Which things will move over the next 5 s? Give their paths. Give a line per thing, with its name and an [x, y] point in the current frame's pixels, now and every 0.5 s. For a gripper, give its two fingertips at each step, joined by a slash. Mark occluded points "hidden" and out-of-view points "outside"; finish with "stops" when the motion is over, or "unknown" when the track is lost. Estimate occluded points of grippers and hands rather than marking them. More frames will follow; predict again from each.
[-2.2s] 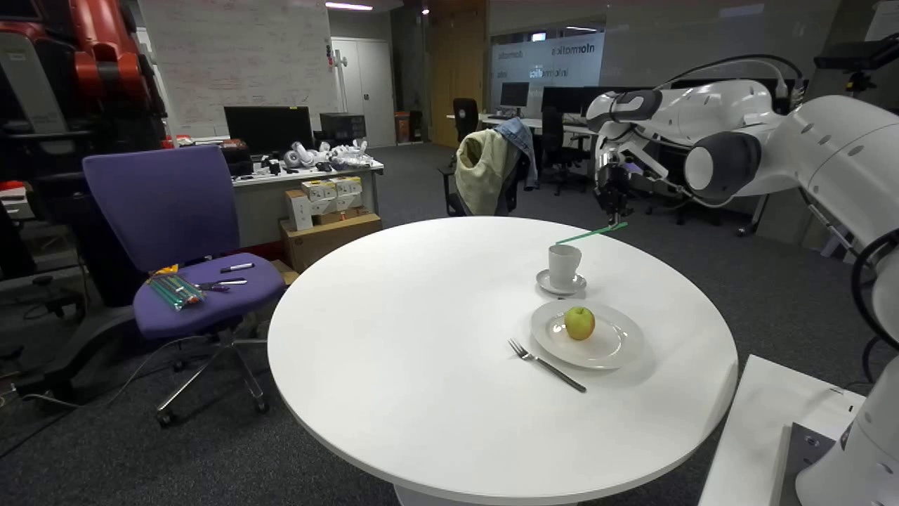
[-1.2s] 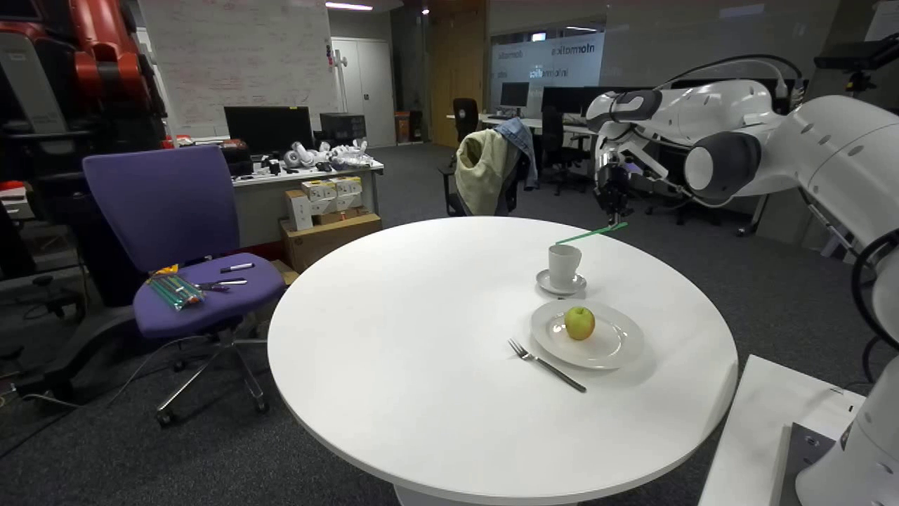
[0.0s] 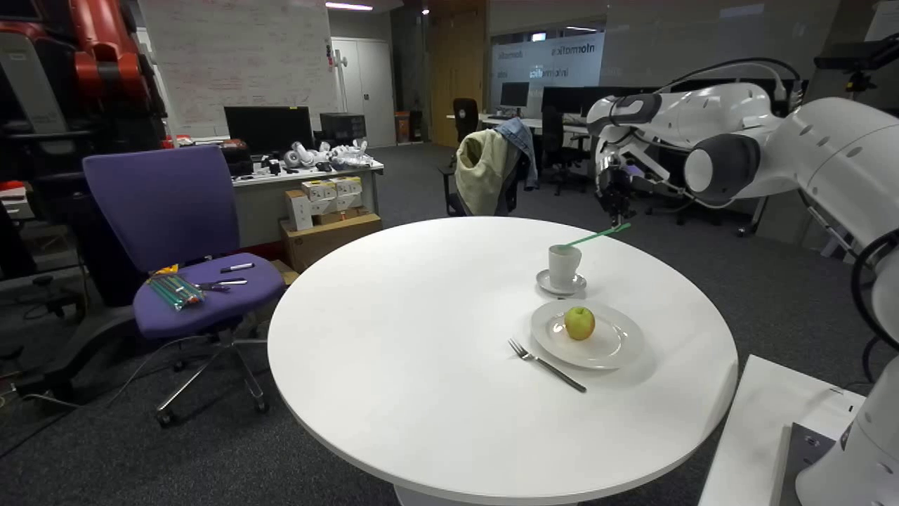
green straw: [596, 236] [594, 233] [592, 230] [582, 228] [576, 230] [573, 237] [569, 246] stops
gripper: [619, 231]/[618, 231] [621, 216]/[620, 216] [611, 213]/[611, 213] [591, 213]/[590, 212] [584, 214]/[583, 214] [588, 219]/[576, 211] [598, 219]/[571, 200] [609, 205]/[578, 186] [615, 187]/[582, 173] [587, 192]/[556, 187] [556, 199]/[528, 201]

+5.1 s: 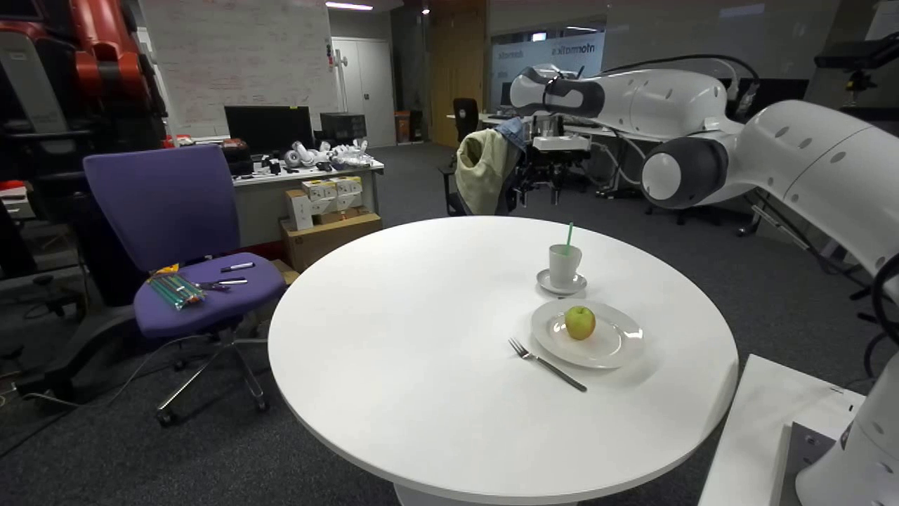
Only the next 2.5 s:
gripper: [554, 205]/[526, 208] [551, 227]/[526, 232] [551, 230]/[525, 235] [538, 219]/[514, 226] [510, 209]/[491, 220] [492, 210]/[479, 223]

